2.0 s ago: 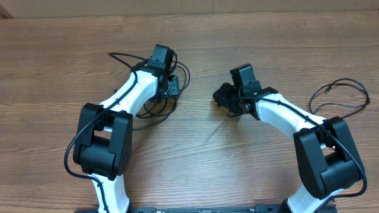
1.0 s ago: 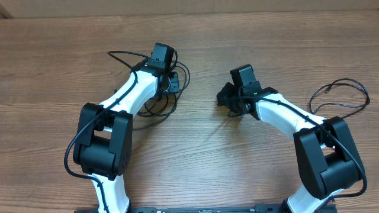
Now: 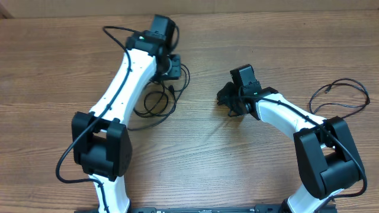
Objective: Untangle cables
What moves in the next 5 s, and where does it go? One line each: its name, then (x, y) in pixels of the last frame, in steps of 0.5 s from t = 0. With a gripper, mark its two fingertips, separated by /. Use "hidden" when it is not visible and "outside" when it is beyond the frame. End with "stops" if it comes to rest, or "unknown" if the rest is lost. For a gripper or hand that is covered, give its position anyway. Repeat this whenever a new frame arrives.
black cable with wide USB plug: (156, 99) (156, 99) (156, 99) (156, 99) (157, 100) (159, 101) (163, 99) (167, 99) stops
robot's left gripper: (166, 75)/(176, 75) (178, 83)/(191, 83) (180, 86)/(189, 86) (180, 86)/(189, 86) (183, 89)/(185, 90) (183, 92)/(183, 92) (188, 83)/(188, 83) (194, 81)/(194, 81) stops

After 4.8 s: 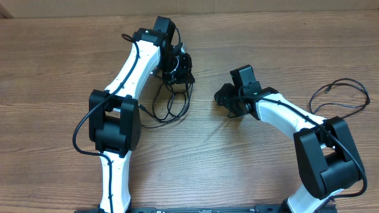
black cable with slim plugs: (168, 96) (169, 96) (169, 96) (172, 98) (175, 100) (177, 101) stops
black cable with wide USB plug: (169, 99) (170, 99) (172, 100) (175, 102) (178, 104) (180, 106) (180, 106) (180, 109) stops
robot's left gripper: (194, 81)/(195, 81) (195, 80)/(195, 80) (194, 79)/(194, 79) (194, 80)/(194, 80) (199, 85)/(199, 85) (200, 87)/(201, 87) (204, 87)/(205, 87) (191, 93)/(212, 82) (177, 95)/(202, 88) (162, 92)/(187, 83) (175, 96)/(191, 90)
robot's right gripper: (216, 97)/(227, 104) (211, 100)/(222, 106) (199, 99)/(212, 105) (194, 96)/(206, 101) (198, 97)/(207, 100) (201, 98)/(204, 100) (202, 99)/(203, 100) (206, 100)/(206, 100) (213, 101)/(213, 101) stops

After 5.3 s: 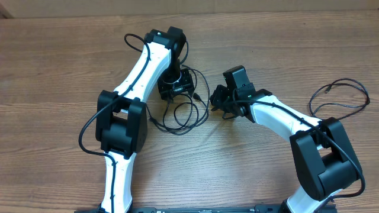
black cable with wide USB plug: (182, 110) (182, 110) (181, 112) (179, 114) (179, 114) (179, 114) (179, 114) (178, 114) (177, 114) (176, 114) (173, 115)
robot's left gripper: (175, 101)/(191, 96) (179, 99)/(193, 95) (175, 105)/(187, 101) (171, 105)/(184, 102) (171, 105)/(184, 102) (171, 104)/(184, 101) (171, 104)/(184, 101) (167, 103)/(180, 100) (167, 102)/(180, 100) (167, 102)/(180, 100) (173, 101)/(174, 100)
robot's right gripper: (212, 100)/(215, 101) (210, 97)/(217, 100) (206, 84)/(219, 89) (204, 84)/(215, 87) (195, 91)/(204, 91) (202, 90)/(205, 90) (204, 92)/(204, 92) (205, 94)/(205, 94) (205, 95)/(205, 95) stops

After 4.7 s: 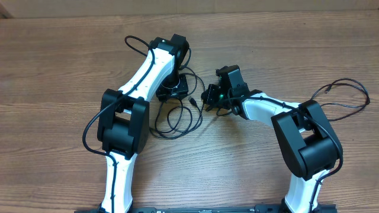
black cable with slim plugs: (176, 105) (177, 105) (181, 104) (181, 104) (179, 103) (178, 103) (179, 103) (183, 102) (190, 100) (210, 102) (241, 97)
black cable with wide USB plug: (176, 114) (171, 115) (168, 116) (166, 116) (164, 116) (162, 117) (161, 117) (160, 115) (160, 113) (159, 114) (157, 119)
robot's left gripper: (168, 102)/(180, 99) (169, 99)/(170, 99) (154, 95)/(154, 95) (151, 95)/(151, 95) (152, 101)/(153, 101) stops
robot's right gripper: (204, 97)/(204, 97) (206, 101)/(206, 101) (212, 105)/(212, 105) (212, 105)/(212, 105) (212, 105)/(212, 105) (212, 105)/(212, 105) (213, 105)/(213, 105) (217, 105)/(217, 105) (223, 98)/(223, 98) (239, 93)/(239, 93) (282, 92)/(282, 92)

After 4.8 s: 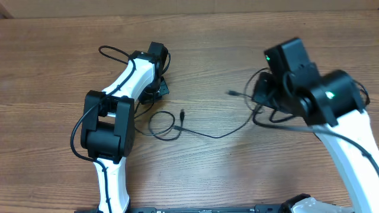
black cable with slim plugs: (231, 108) (257, 80) (283, 53) (297, 47) (291, 74) (288, 92) (290, 95) (290, 92) stops
robot's right gripper: (265, 94)/(265, 94) (300, 88)/(300, 88) (310, 20)/(310, 20) (326, 52)/(326, 52) (309, 94)/(309, 94) (313, 116)/(313, 116) (318, 125)/(322, 128) (309, 111)/(332, 131) (308, 95)/(329, 116) (287, 84)/(308, 103) (270, 83)/(293, 98)

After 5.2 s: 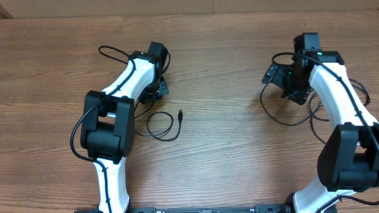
robot's left gripper: (152, 101)/(153, 100) (152, 101)/(153, 100) (152, 101)/(153, 100) (151, 101)/(153, 100) (152, 100)/(153, 100) (152, 100)/(153, 99) (152, 100)/(153, 99) (144, 102)/(158, 98) (149, 99)/(164, 96) (141, 95)/(155, 92) (153, 98)/(159, 98)
robot's right gripper: (264, 83)/(288, 97) (252, 85)/(277, 96) (242, 87)/(267, 96) (226, 94)/(250, 102) (213, 103)/(235, 112) (200, 113)/(221, 123) (198, 111)/(220, 121) stops

